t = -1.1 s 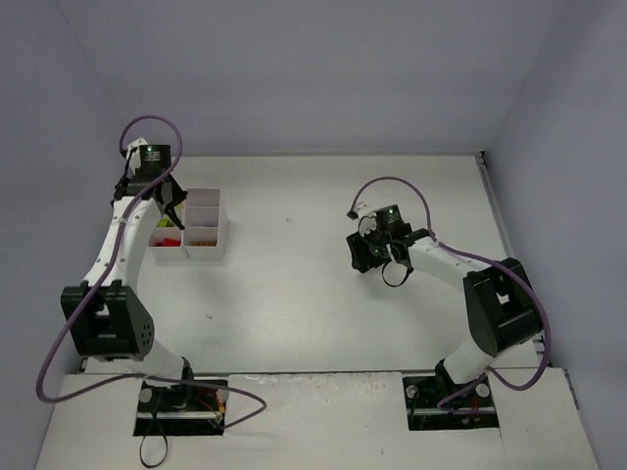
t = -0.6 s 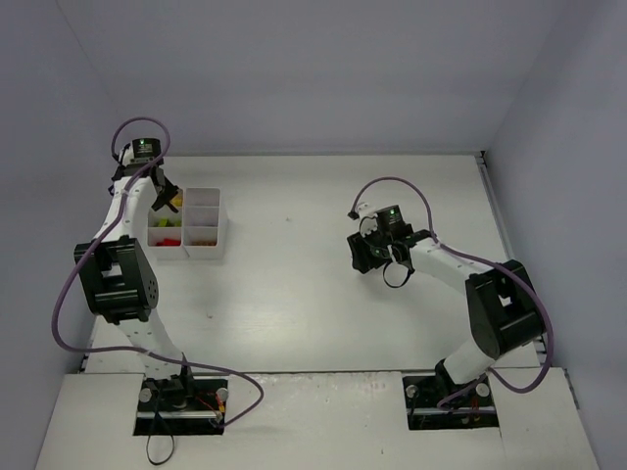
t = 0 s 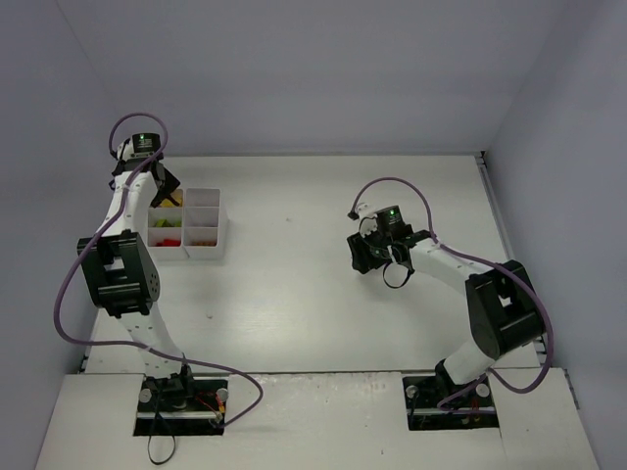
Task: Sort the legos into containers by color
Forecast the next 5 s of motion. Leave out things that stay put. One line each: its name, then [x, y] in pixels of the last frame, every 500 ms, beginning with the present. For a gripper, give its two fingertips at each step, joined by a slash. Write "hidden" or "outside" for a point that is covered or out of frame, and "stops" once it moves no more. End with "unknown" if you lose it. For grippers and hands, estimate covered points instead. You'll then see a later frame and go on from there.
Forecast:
light purple lego brick: hidden hidden hidden hidden hidden hidden hidden [319, 259] [313, 258] [301, 253] [254, 229]
robot's left gripper: [160, 201]/[170, 192] [159, 197]/[170, 186] [211, 210]/[226, 204] [224, 239]/[239, 234] [231, 240]/[246, 236] [258, 247]/[276, 245] [295, 247]/[313, 247] [311, 256]/[328, 256] [325, 256]/[333, 257] [313, 253]/[319, 253] [262, 227]/[270, 225]
robot's right gripper: [354, 266]/[366, 258] [346, 270]/[357, 262] [327, 279]/[338, 269] [325, 282]/[341, 266] [329, 282]/[339, 271] [324, 273]/[334, 259] [322, 270]/[331, 255] [322, 270]/[331, 255] [324, 272]/[333, 256] [326, 277]/[334, 261] [331, 281]/[340, 265]

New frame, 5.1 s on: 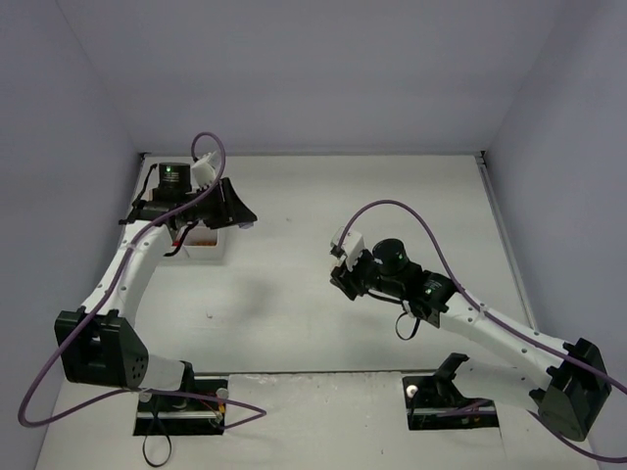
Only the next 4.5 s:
light purple lego brick: [246, 224] [225, 216] hidden hidden hidden hidden hidden hidden hidden hidden
robot's left gripper: [247, 220]/[255, 218] [220, 214]/[230, 210] [208, 211]/[218, 206] [200, 209]/[211, 205] [196, 208]/[207, 203] [191, 204]/[202, 199] [197, 213]/[207, 209] [196, 218]/[211, 213] [197, 199]/[221, 191] [300, 228]/[319, 228]
robot's right gripper: [332, 279]/[341, 264] [333, 278]/[343, 263] [335, 278]/[345, 264] [336, 279]/[346, 265] [336, 279]/[347, 265] [337, 279]/[347, 265] [338, 279]/[348, 265] [338, 279]/[348, 265] [337, 279]/[347, 265] [327, 263]/[336, 247]

